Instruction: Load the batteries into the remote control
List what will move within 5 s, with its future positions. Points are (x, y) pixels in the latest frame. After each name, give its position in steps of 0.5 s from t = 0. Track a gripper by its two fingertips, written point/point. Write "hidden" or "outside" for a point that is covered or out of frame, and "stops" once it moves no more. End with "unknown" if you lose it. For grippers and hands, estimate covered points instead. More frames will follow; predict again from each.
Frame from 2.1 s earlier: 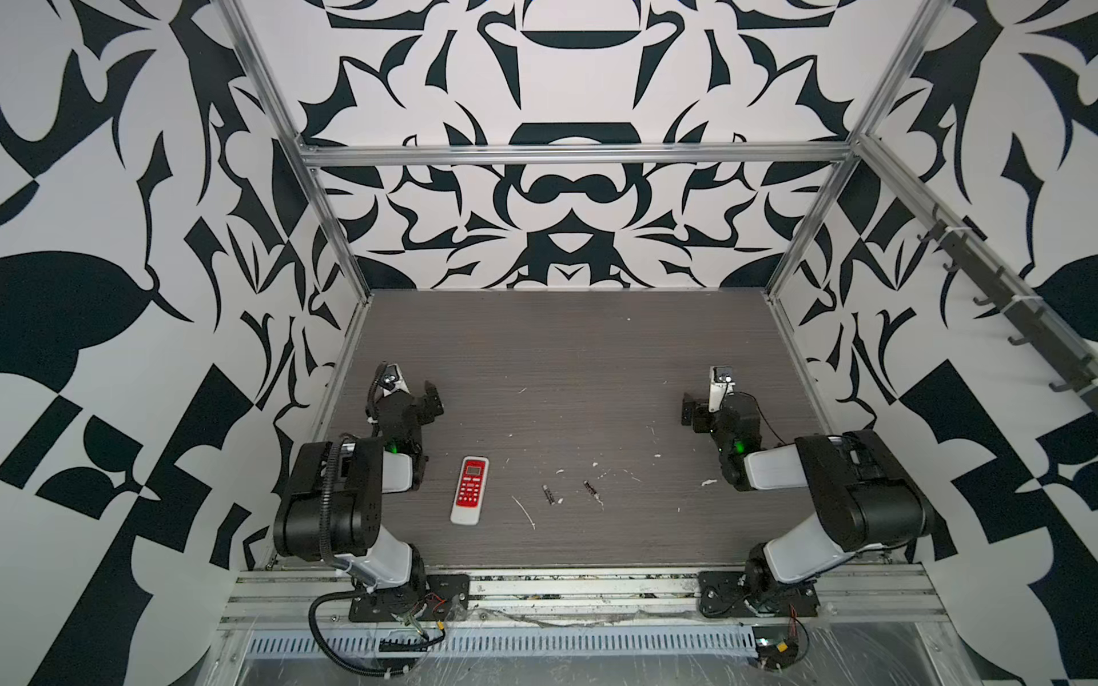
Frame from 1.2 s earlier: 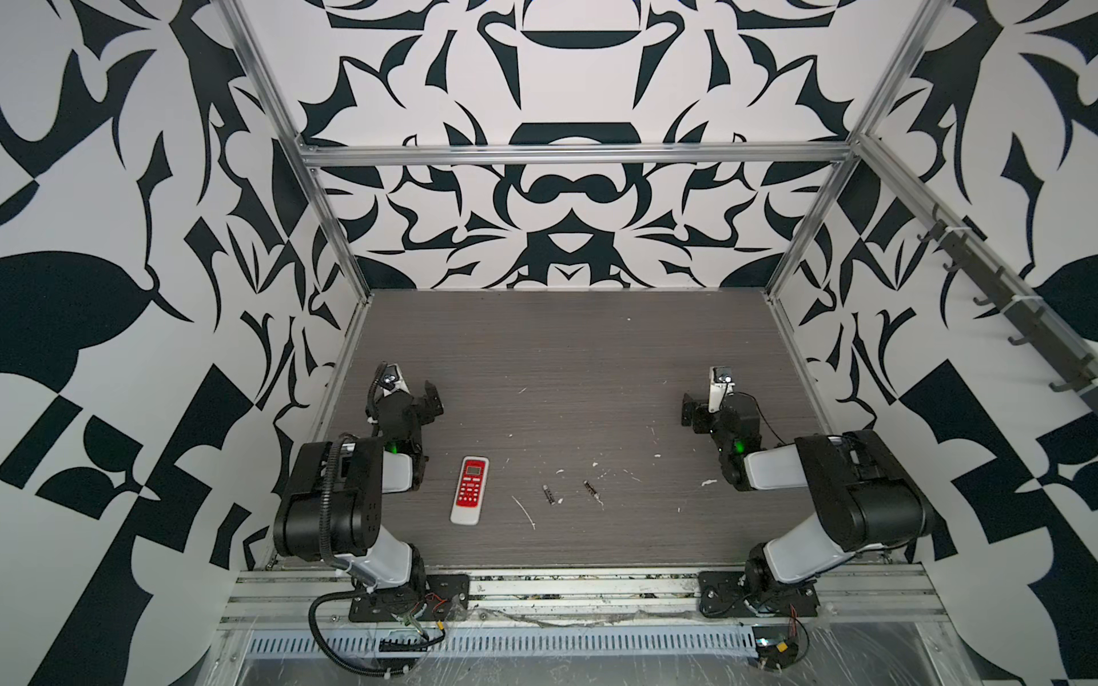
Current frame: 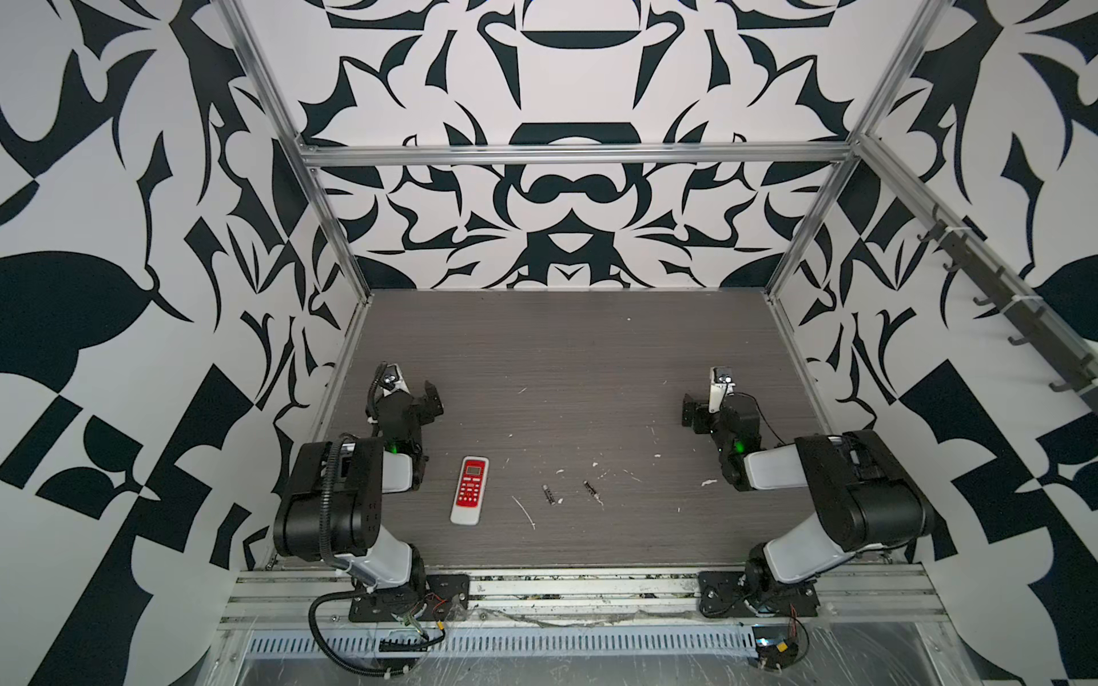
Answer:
robot's left gripper: (382, 396)/(424, 383) (381, 394)/(424, 381) (369, 389)/(413, 369) (401, 421)/(440, 395) (438, 448)/(480, 429) (447, 469)/(492, 455) (451, 478)/(497, 469) (453, 474)/(498, 465) (457, 470)/(497, 461) (456, 475)/(495, 465) (460, 476)/(491, 468)
robot's right gripper: (688, 396)/(731, 395) (697, 390)/(741, 392) (705, 365)/(752, 372) (647, 398)/(688, 391) (624, 411)/(659, 396) (603, 429)/(635, 408) (578, 451)/(603, 423) (573, 452)/(595, 422) stops

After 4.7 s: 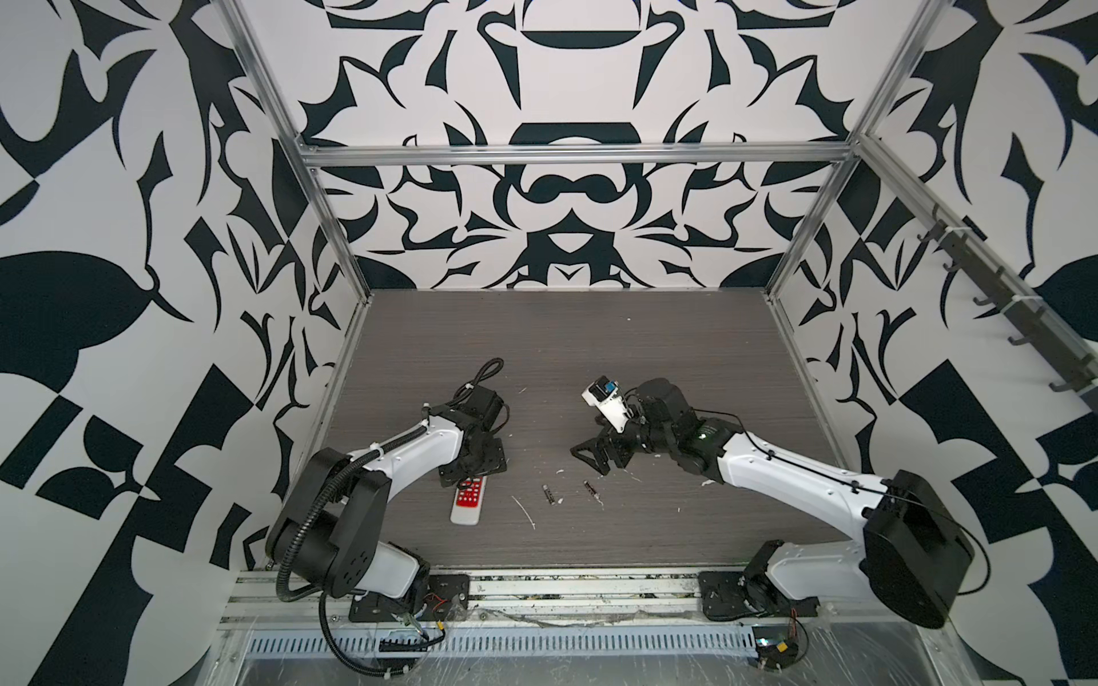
red and white remote control: (470, 490) (474, 492) (476, 490) (489, 467) (510, 417) (534, 391) (544, 391) (547, 388) stops
robot's left gripper: (457, 475)/(494, 466) (460, 476)/(489, 468) (461, 474)/(487, 467) (471, 449)/(496, 441) (496, 398)/(517, 391) (526, 367)/(542, 367) (537, 364)/(549, 369) (542, 361)/(550, 367) stops
robot's right gripper: (572, 451)/(595, 421) (572, 451)/(594, 421) (570, 451)/(593, 421) (569, 442)/(590, 412) (560, 409)/(576, 389) (554, 399)/(566, 379) (553, 407)/(561, 385) (547, 419)/(550, 393) (542, 424)/(542, 403) stops

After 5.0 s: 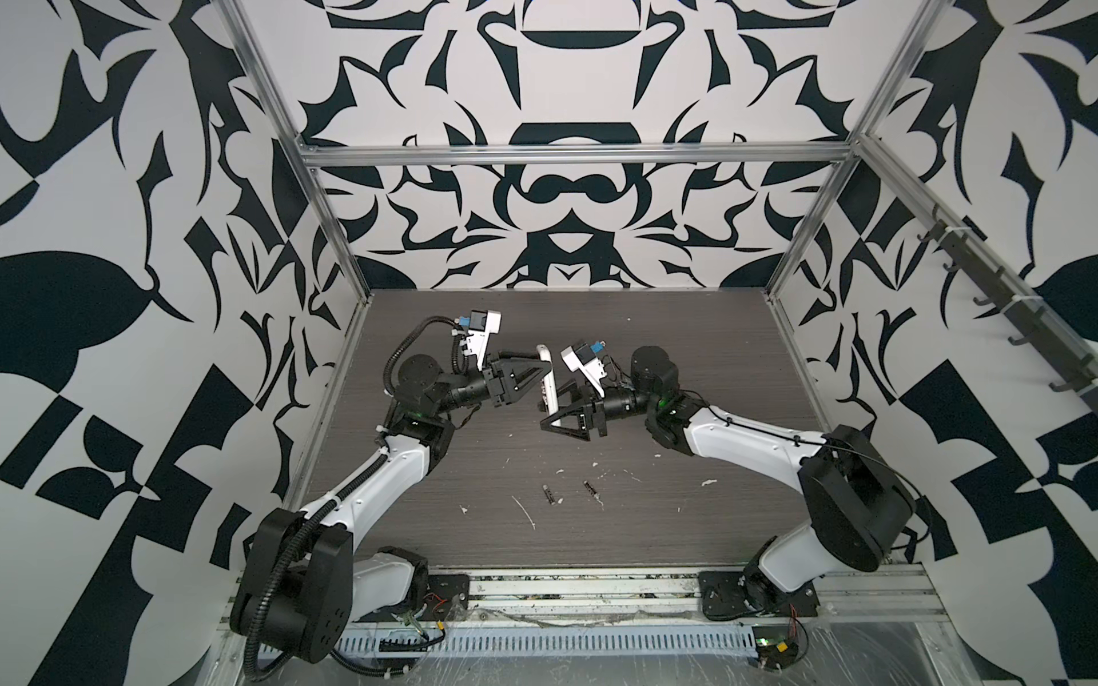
red and white remote control: (547, 382) (547, 382) (556, 386) (565, 390) (560, 400) (559, 403) (559, 405) (559, 407) stops
robot's left gripper: (545, 357)/(549, 364) (544, 356)/(548, 364) (527, 359)/(544, 364) (501, 373)/(530, 370) (516, 383)/(534, 378) (533, 386)/(547, 382) (541, 389)/(552, 386) (543, 391)/(554, 389) (547, 395)/(556, 393) stops
robot's right gripper: (542, 424)/(539, 407) (542, 420)/(539, 407) (548, 420)/(552, 406) (562, 421)/(575, 402) (561, 428)/(574, 405) (561, 431)/(574, 407) (560, 434)/(573, 410) (562, 434)/(575, 410) stops

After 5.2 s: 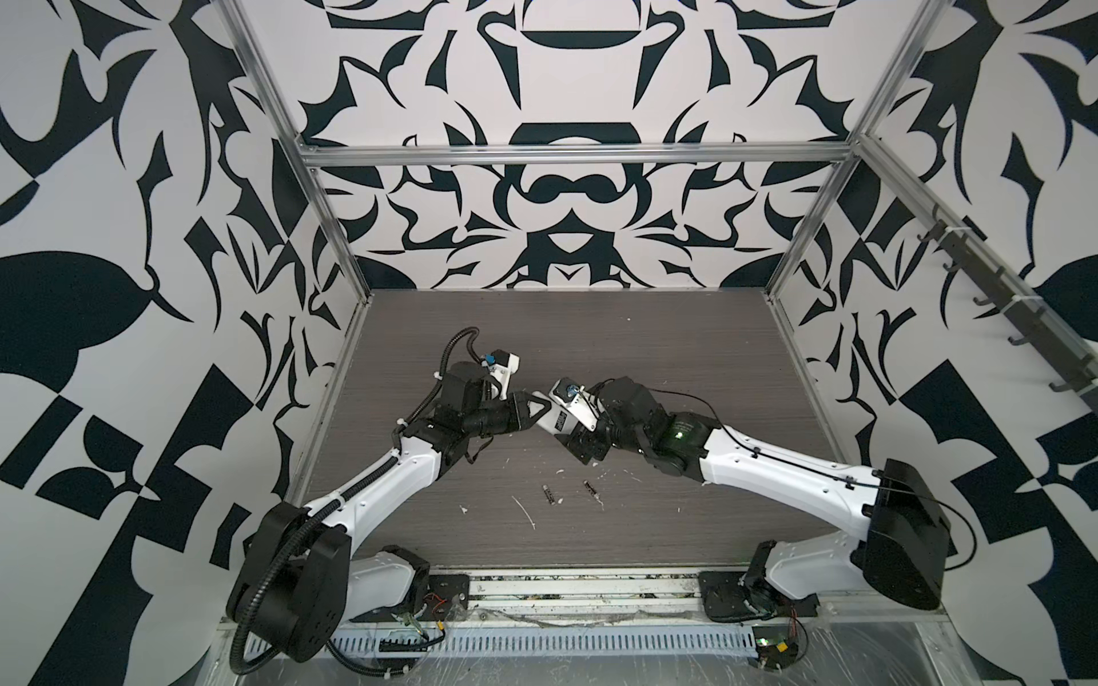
white battery cover: hidden (573, 434) (577, 425) (582, 420) (582, 420) (582, 419) (580, 418) (581, 415) (583, 411) stops
robot's right gripper: (557, 435)/(580, 398) (580, 409)/(611, 395) (582, 426)/(608, 425) (579, 419)/(597, 421) (577, 419)/(591, 421) (577, 417)/(586, 419) (579, 415)/(586, 417) (574, 414)/(584, 415) (577, 408)/(584, 409) stops

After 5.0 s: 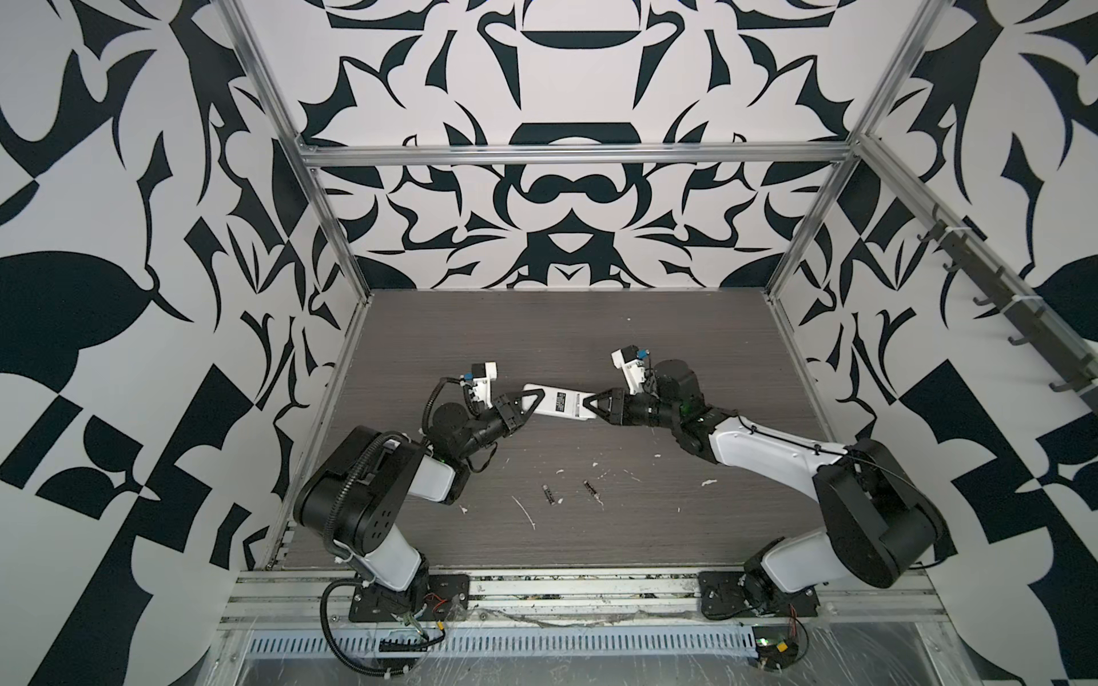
red and white remote control: (558, 403) (549, 402) (542, 413) (539, 424) (539, 431) (537, 436) (534, 440) stops
white battery cover: (587, 406) (587, 409) (596, 419) (601, 430) (599, 438) stops
robot's left gripper: (542, 394)/(544, 392) (535, 394)/(536, 391) (526, 405)/(528, 401) (523, 413)/(525, 410) (523, 423)/(525, 420) (522, 428)/(525, 424) (519, 432)/(522, 428) (519, 431)/(523, 428) (523, 435)/(526, 432) stops
robot's right gripper: (583, 403)/(588, 403) (579, 408)/(581, 408) (593, 416)/(595, 416) (599, 432)/(600, 432) (595, 437)/(597, 438) (595, 439)/(602, 440) (595, 435)/(610, 437) (598, 434)/(627, 434) stops

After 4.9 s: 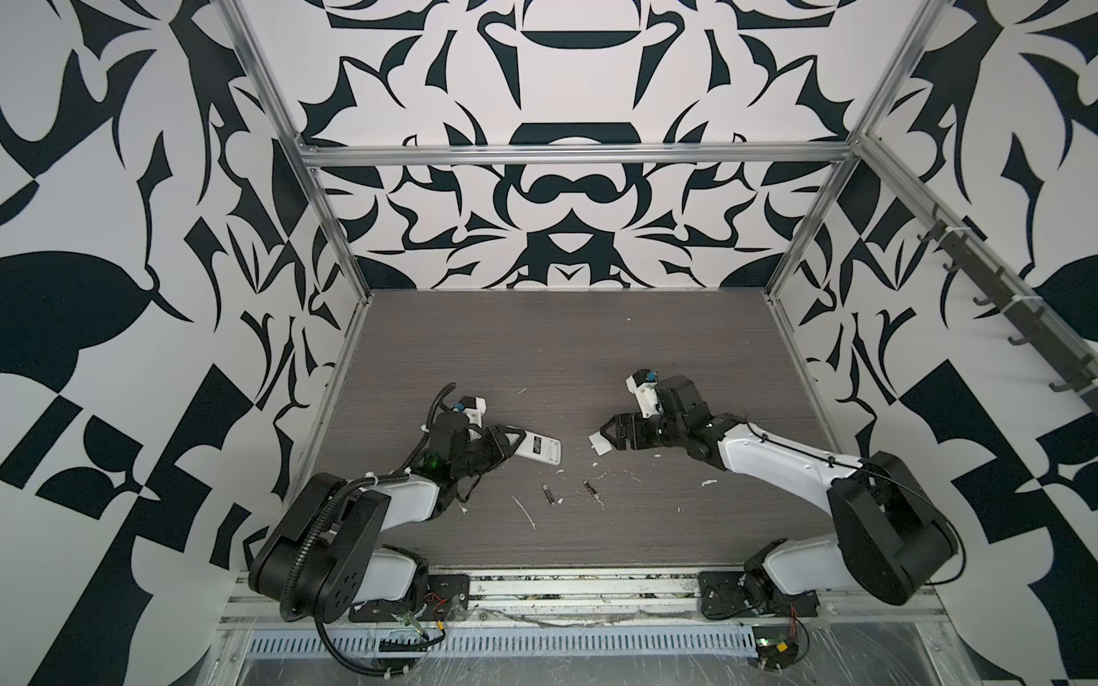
robot's left gripper: (517, 438)/(524, 433) (510, 446)/(522, 437) (499, 456)/(513, 445) (492, 458)/(508, 447) (485, 460)/(504, 450) (472, 462)/(490, 449) (464, 460)/(481, 447) (463, 464)/(480, 451) (463, 464)/(480, 450) (462, 464)/(479, 450) (467, 472)/(485, 458)
robot's right gripper: (601, 431)/(632, 428) (600, 428)/(631, 424) (603, 422)/(635, 415) (609, 423)/(642, 412) (596, 440)/(628, 422) (554, 458)/(581, 437) (541, 477)/(557, 463) (543, 488)/(554, 479) stops

